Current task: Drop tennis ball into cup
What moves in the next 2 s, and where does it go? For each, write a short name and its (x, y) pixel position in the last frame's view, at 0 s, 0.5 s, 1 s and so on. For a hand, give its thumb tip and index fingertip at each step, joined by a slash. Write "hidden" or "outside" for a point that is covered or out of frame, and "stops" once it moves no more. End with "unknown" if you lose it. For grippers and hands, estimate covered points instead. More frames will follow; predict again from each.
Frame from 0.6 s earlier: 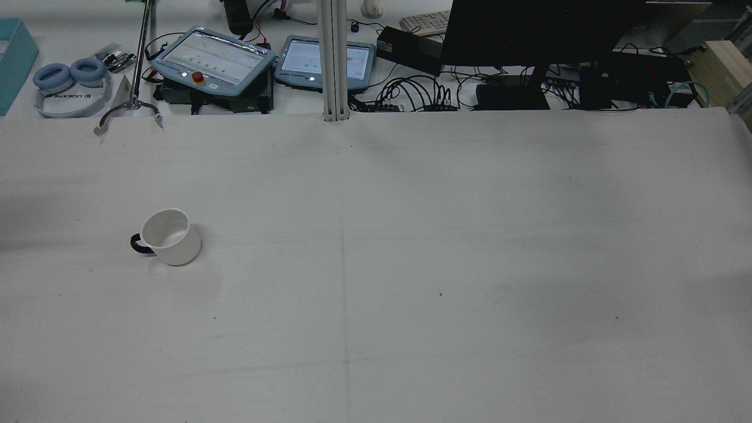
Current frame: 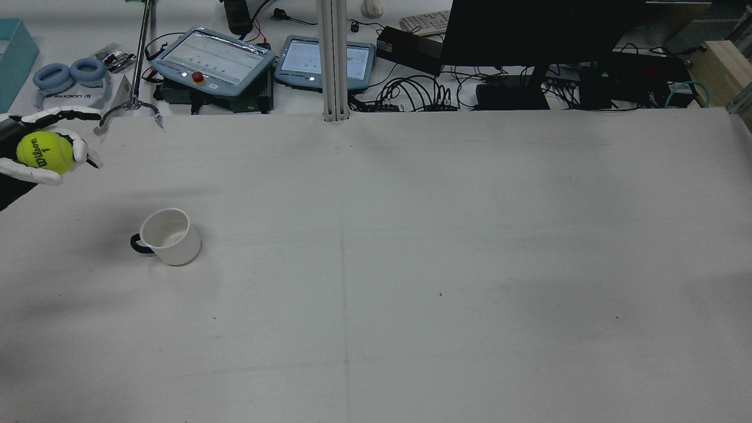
yellow tennis ball: (45, 153) (106, 184) (126, 203) (163, 227) (169, 239)
robot hand: (61, 180)/(100, 116) (120, 210)/(157, 150) (144, 219)/(172, 158) (156, 216)/(183, 155) (149, 202)/(174, 141)

